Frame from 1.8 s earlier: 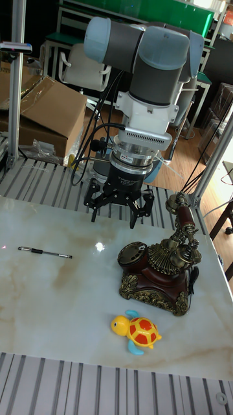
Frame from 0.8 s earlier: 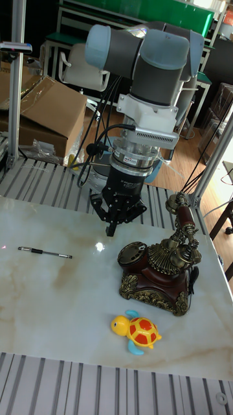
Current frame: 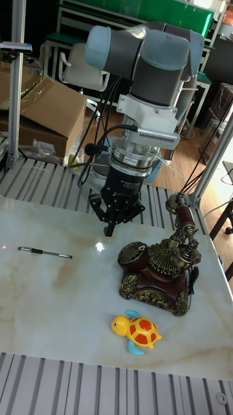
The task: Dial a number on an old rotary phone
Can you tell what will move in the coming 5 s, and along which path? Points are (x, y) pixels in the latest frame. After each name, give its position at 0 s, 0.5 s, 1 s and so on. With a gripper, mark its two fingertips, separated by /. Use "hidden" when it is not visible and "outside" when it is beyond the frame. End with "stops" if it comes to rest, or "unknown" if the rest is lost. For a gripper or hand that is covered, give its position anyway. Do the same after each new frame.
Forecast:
black two-finger gripper: (107, 236)/(110, 236) (105, 236)/(112, 235) (102, 236)/(113, 234) (99, 236)/(113, 233) (92, 237)/(106, 233) (86, 239)/(99, 233) (80, 241)/(92, 233) (74, 243)/(85, 234) (69, 245)/(80, 236) (66, 248)/(76, 239) (73, 235)/(84, 227)

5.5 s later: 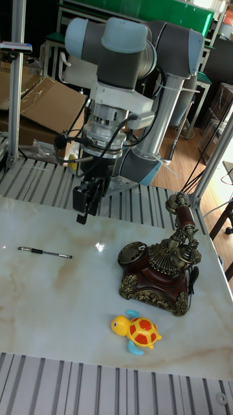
black two-finger gripper: (81, 223)/(92, 215) (77, 222)/(88, 213) (74, 220)/(83, 211) (64, 222)/(74, 212) (54, 229)/(64, 219) (45, 241)/(55, 230) (42, 249)/(51, 239) (45, 252)/(52, 243) (46, 255)/(52, 246) (44, 255)/(50, 247) (42, 256)/(47, 248)

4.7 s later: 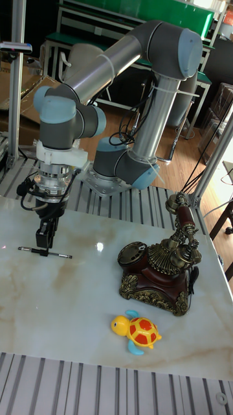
black and clear pen: (45, 253) (45, 253) (45, 253) (45, 253) (45, 253) (52, 246) (59, 240) (68, 239) (78, 240) (87, 238) (95, 233)
black two-finger gripper: (44, 256)/(49, 248) (40, 256)/(46, 248) (40, 256)/(45, 249) (40, 256)/(44, 250) (40, 256)/(43, 250) (46, 249)/(49, 245) (53, 242)/(55, 239) (62, 242)/(64, 238) (72, 242)/(74, 239) (82, 241)/(83, 237) (90, 236)/(91, 232)

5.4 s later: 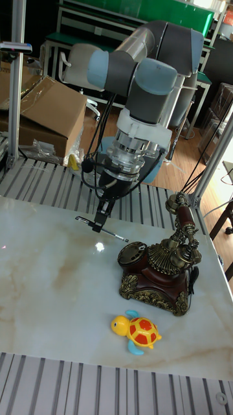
black and clear pen: (102, 229) (110, 233) (116, 236) (116, 237) (117, 238) (117, 239) (117, 240) (112, 243) (113, 242) (116, 241) (119, 239)
black two-finger gripper: (96, 232)/(98, 228) (104, 235)/(105, 232) (110, 238)/(111, 235) (110, 239)/(111, 236) (110, 240)/(112, 237) (111, 242)/(112, 238) (111, 243)/(112, 239) (106, 245)/(108, 242) (107, 245)/(109, 241) (110, 243)/(111, 240) (113, 241)/(114, 238)

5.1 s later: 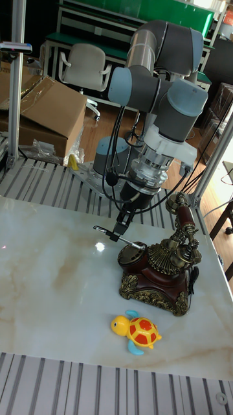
black and clear pen: (119, 239) (118, 239) (117, 239) (116, 239) (116, 239) (116, 239) (113, 243) (110, 247) (110, 247) (112, 245) (114, 242)
black two-finger gripper: (113, 241)/(115, 237) (112, 241)/(113, 237) (111, 240)/(112, 237) (110, 240)/(111, 237) (109, 240)/(111, 237) (109, 240)/(111, 237) (106, 245)/(108, 242) (104, 250)/(105, 246) (104, 250)/(105, 247) (106, 247)/(107, 244) (108, 245)/(109, 241)

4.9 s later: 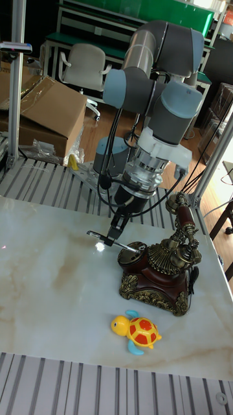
black and clear pen: (114, 243) (115, 240) (116, 238) (117, 236) (117, 237) (118, 238) (118, 237) (119, 234) (119, 232) (120, 230) (122, 228)
black two-finger gripper: (107, 245)/(109, 242) (108, 242)/(110, 239) (109, 240)/(111, 237) (110, 238)/(112, 235) (111, 239)/(112, 236) (112, 240)/(113, 237) (112, 239)/(114, 235) (113, 236)/(115, 233) (113, 234)/(115, 230) (114, 231)/(117, 228) (116, 229)/(119, 226)

